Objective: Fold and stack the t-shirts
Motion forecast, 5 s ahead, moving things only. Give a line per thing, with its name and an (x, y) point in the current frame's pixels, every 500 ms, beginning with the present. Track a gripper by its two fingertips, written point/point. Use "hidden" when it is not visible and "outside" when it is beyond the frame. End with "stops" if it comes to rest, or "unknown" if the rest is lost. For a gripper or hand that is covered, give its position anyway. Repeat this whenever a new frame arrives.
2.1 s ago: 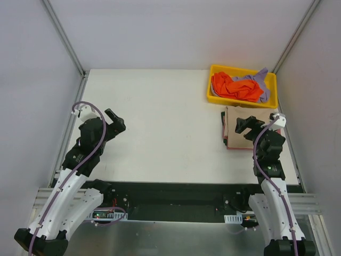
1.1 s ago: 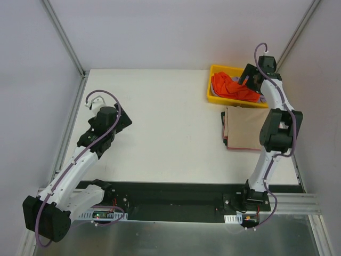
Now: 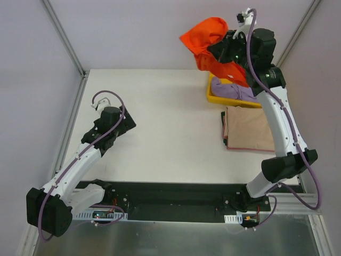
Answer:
orange t-shirt: (215, 51) (161, 92) (161, 129) (161, 130) (161, 130) (162, 130) (162, 132) (161, 130) (155, 119) (146, 114) (141, 140)
robot's left gripper: (115, 129)/(132, 120) (109, 136)/(125, 125) (112, 144)/(128, 133) (114, 131)/(125, 119) (117, 125)/(126, 116) (123, 120)/(123, 119) (122, 123)/(122, 123) (118, 118)/(118, 118) (98, 104)/(98, 104) (59, 92)/(60, 91) (86, 91)/(86, 91)
robot's right gripper: (211, 47)/(211, 47) (185, 80)/(185, 80) (189, 131)/(205, 130) (166, 129)/(179, 122) (168, 131)/(176, 127) (175, 130)/(180, 127) (176, 132)/(180, 130) (188, 119)/(188, 119) (218, 106)/(218, 106) (245, 94)/(245, 94) (222, 121)/(222, 121)

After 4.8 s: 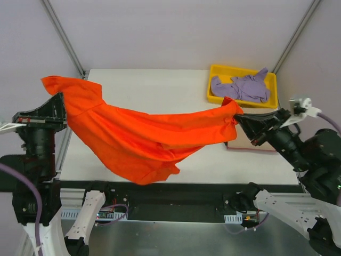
orange t-shirt: (136, 132) (150, 158) (151, 159) (151, 159) (152, 158) (154, 148) (153, 125) (144, 122) (145, 123) (148, 136) (149, 140)
robot's left gripper: (60, 90)/(60, 90) (114, 114)/(115, 114) (119, 115)/(119, 114) (120, 116)/(120, 116) (120, 117)/(120, 116) (113, 107)/(113, 107) (82, 80)/(83, 80) (39, 77)/(40, 77) (96, 56)/(99, 55) (107, 96)/(123, 90) (105, 115)/(120, 105)
robot's right gripper: (234, 113)/(234, 113) (213, 137)/(222, 139) (196, 125)/(209, 125) (196, 136)/(208, 136) (201, 134)/(202, 134) (207, 113)/(207, 113) (224, 97)/(224, 97) (239, 99)/(239, 99) (211, 75)/(211, 75) (191, 93)/(206, 93) (177, 113)/(192, 109)

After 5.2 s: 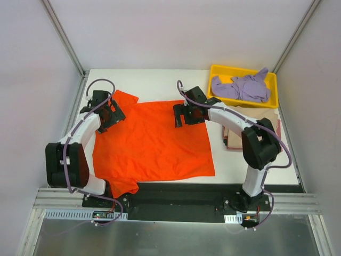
orange t-shirt: (149, 140) (149, 134) (149, 121) (148, 116) (148, 116) (148, 116) (148, 116) (148, 116) (148, 116) (148, 116) (150, 119)
robot's left gripper: (107, 129)/(122, 119) (109, 128)/(123, 119) (111, 110)/(124, 100) (110, 110)/(124, 101) (99, 155)/(112, 140) (105, 171)/(110, 162) (108, 167)/(111, 162) (110, 161)/(110, 161) (108, 151)/(109, 151) (108, 149)/(108, 148) (106, 150)/(106, 149)
robot's right gripper: (176, 126)/(191, 123) (180, 122)/(195, 121) (180, 106)/(194, 106) (180, 104)/(195, 102) (198, 126)/(214, 127) (202, 126)/(218, 128) (202, 127)/(218, 129) (201, 134)/(217, 136) (199, 146)/(209, 147) (201, 145)/(207, 146) (204, 148)/(205, 148)

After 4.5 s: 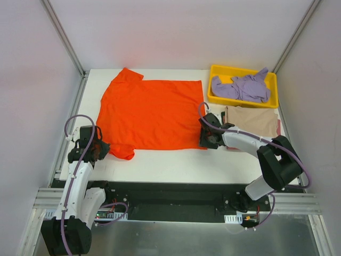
orange t-shirt: (148, 116) (150, 119) (151, 122) (152, 121) (153, 116) (153, 113) (153, 111) (153, 110) (153, 110) (153, 116) (153, 131)
robot's left gripper: (108, 149)/(108, 148) (106, 150)/(106, 150) (102, 160)/(102, 160) (107, 140)/(108, 139) (109, 117)/(109, 116) (113, 101)/(113, 101) (114, 99)/(114, 99) (109, 102)/(120, 89) (113, 109)/(124, 96) (116, 129)/(127, 116) (108, 155)/(119, 141)
robot's right gripper: (201, 146)/(207, 147) (204, 148)/(205, 148) (206, 159)/(206, 159) (202, 146)/(202, 146) (202, 133)/(202, 133) (205, 126)/(205, 126) (209, 124)/(209, 124) (205, 118)/(213, 120) (185, 124)/(200, 126) (191, 135)/(206, 138) (191, 149)/(207, 151)

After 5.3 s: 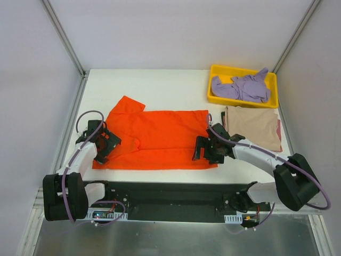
orange t-shirt: (152, 139) (151, 143) (153, 145) (155, 146) stops
robot's left gripper: (106, 159)/(118, 144) (104, 165)/(116, 150) (102, 167)/(114, 151) (100, 162)/(111, 146) (99, 114)/(112, 100) (120, 92)/(135, 88) (124, 105)/(132, 104) (128, 105)/(129, 105) (130, 109)/(131, 109) stops
robot's right gripper: (193, 159)/(209, 162) (194, 162)/(210, 165) (196, 166)/(212, 170) (197, 161)/(214, 164) (204, 130)/(222, 133) (205, 130)/(221, 133) (204, 132)/(220, 135) (203, 131)/(220, 135) (200, 112)/(215, 116) (204, 116)/(214, 118) (206, 114)/(215, 117)

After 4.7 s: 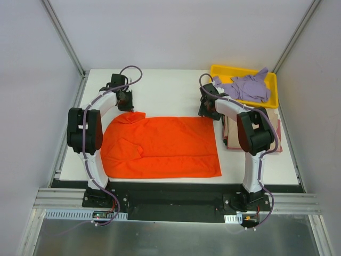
orange t-shirt: (156, 148) (156, 148) (156, 148) (156, 148) (157, 148) (158, 151) (158, 154) (157, 157) stops
robot's left gripper: (133, 110)/(133, 110) (133, 107)/(133, 107) (132, 109)/(133, 109) (132, 109)/(133, 109) (132, 113)/(132, 113) (126, 128)/(126, 128) (118, 139)/(119, 139) (115, 142)/(116, 142) (113, 142)/(113, 142) (113, 148)/(113, 148) (107, 165)/(116, 155)
robot's right gripper: (204, 116)/(214, 119) (208, 114)/(213, 116) (208, 114)/(213, 115) (210, 118)/(212, 119) (209, 122)/(209, 122) (209, 130)/(209, 130) (211, 135)/(211, 135) (214, 134)/(214, 134) (213, 135)/(213, 135) (212, 138)/(212, 138) (211, 146)/(219, 146)

